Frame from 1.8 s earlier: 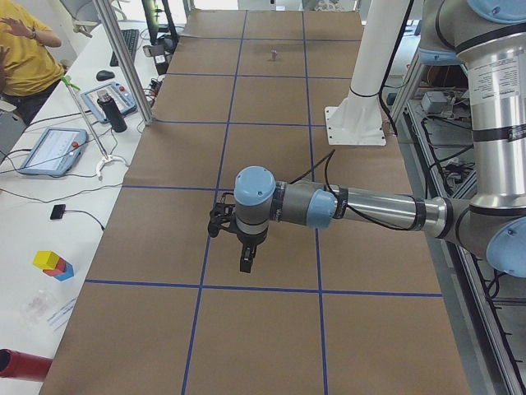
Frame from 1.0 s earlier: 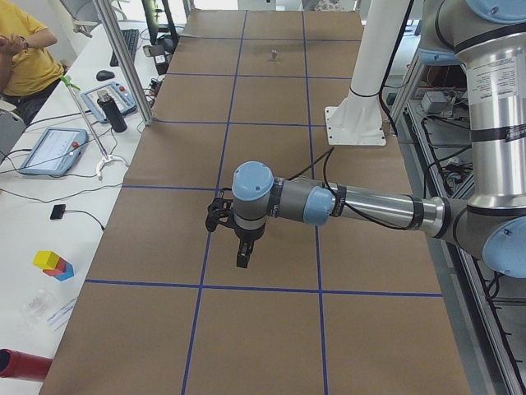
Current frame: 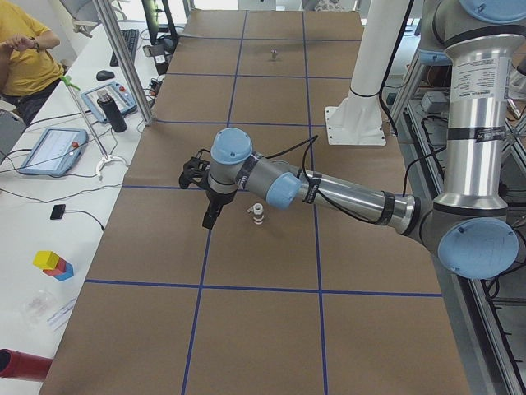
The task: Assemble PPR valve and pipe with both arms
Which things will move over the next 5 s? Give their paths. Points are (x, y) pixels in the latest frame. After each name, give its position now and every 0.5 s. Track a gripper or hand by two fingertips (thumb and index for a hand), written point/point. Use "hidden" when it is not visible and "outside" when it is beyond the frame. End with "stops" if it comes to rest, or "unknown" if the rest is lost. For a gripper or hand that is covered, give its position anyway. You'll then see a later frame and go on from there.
white PPR valve with brass middle: (257, 213) (257, 213) (257, 213) (257, 213) (257, 212) (257, 211) (257, 189) (255, 156) (255, 131) (255, 119) (256, 115)
robot's left gripper: (210, 225)/(222, 201) (226, 207)/(235, 185) (244, 213)/(252, 194) (252, 217)/(260, 199) (253, 220)/(261, 203) (256, 217)/(259, 208) (249, 200)/(253, 192) (247, 164)/(249, 156) (254, 128)/(255, 122) (253, 117)/(254, 111) (257, 118)/(257, 112)

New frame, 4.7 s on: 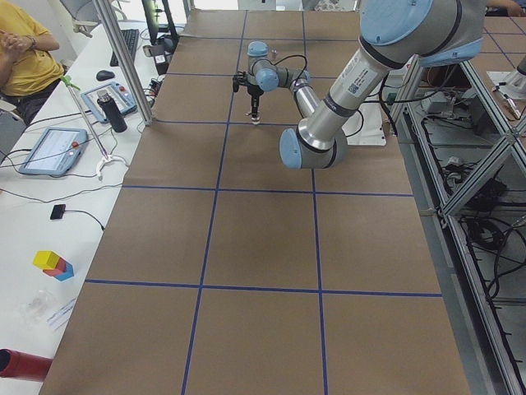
hand on the left: (19, 39)/(27, 40) (16, 40)/(25, 43) (14, 42)/(22, 45) (14, 41)/(22, 44) (16, 39)/(23, 42) (13, 37)/(16, 37) (11, 36)/(9, 32) (9, 36)/(4, 29) stops
robot's left gripper: (254, 117)/(255, 112) (257, 118)/(258, 112) (259, 115)/(261, 103) (259, 108)/(263, 96) (246, 125)/(256, 112) (223, 169)/(240, 152) (224, 226)/(241, 204) (229, 242)/(245, 218) (229, 243)/(246, 219) stops
robot's right gripper: (264, 5)/outside (264, 5)/outside (264, 5)/outside (263, 5)/outside (262, 8)/(261, 3) (263, 21)/(263, 15) (267, 33)/(268, 26) (271, 47)/(271, 40) (272, 54)/(273, 48) (274, 56)/(275, 51) (275, 57)/(275, 53)

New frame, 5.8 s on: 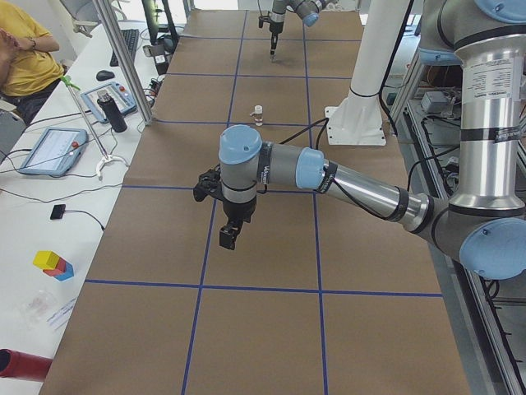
small metal pipe fitting: (272, 57) (266, 56) (260, 55) (257, 62) (257, 76) (257, 89) (258, 101) stops
hand on the left: (10, 37)/(4, 31) (14, 38)/(14, 35) (19, 39)/(25, 40) (18, 41)/(27, 43) (13, 43)/(20, 44) (13, 43)/(14, 41) (14, 44)/(9, 39) stops
hand on the right: (13, 37)/(6, 39) (14, 37)/(6, 39) (15, 36)/(6, 40) (16, 38)/(7, 42) (17, 41)/(9, 46) (18, 42)/(12, 48) stops
robot's left gripper: (231, 248)/(246, 223) (251, 265)/(260, 237) (271, 287)/(275, 257) stops
robot's right gripper: (273, 57)/(273, 55) (264, 54)/(264, 52) (258, 50)/(259, 48) (258, 59)/(259, 57) (254, 78)/(257, 76) (258, 92)/(262, 90) (256, 100)/(260, 98) stops

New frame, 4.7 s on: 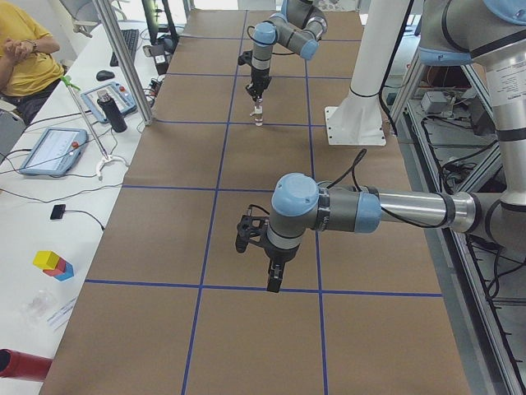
hand on the left: (14, 44)/(10, 39) (14, 44)/(10, 39) (14, 44)/(10, 39) (15, 44)/(10, 39) (15, 44)/(11, 39) (15, 44)/(11, 39) (17, 43)/(15, 40) (22, 42)/(27, 43) (29, 46)/(36, 49) (36, 53)/(44, 58) (44, 60)/(51, 66)
hand on the right: (19, 43)/(14, 49) (19, 43)/(14, 49) (19, 43)/(14, 49) (19, 43)/(14, 49) (20, 43)/(14, 49) (20, 43)/(14, 49) (22, 43)/(16, 50) (28, 43)/(22, 50) (34, 48)/(29, 56) (40, 55)/(38, 64) (46, 63)/(46, 72)
robot's right gripper: (255, 102)/(259, 100) (255, 102)/(259, 100) (256, 102)/(259, 100) (256, 103)/(260, 101) (257, 103)/(261, 101) (255, 104)/(262, 99) (250, 95)/(262, 86) (234, 64)/(244, 55) (227, 28)/(233, 19) (242, 8)/outside (262, 6)/outside

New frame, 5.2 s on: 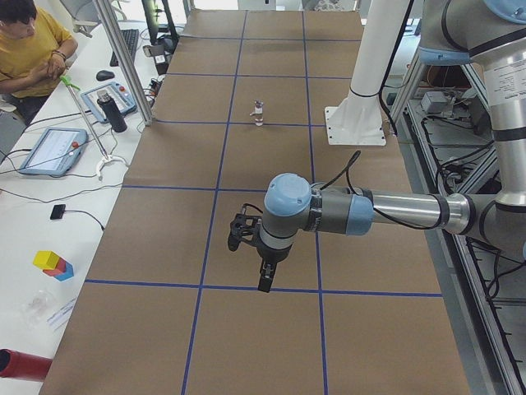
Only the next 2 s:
hand on the left: (47, 63)/(54, 70) (48, 70)/(55, 76) (48, 78)/(56, 82) (44, 74)/(52, 78) (36, 59)/(42, 63)

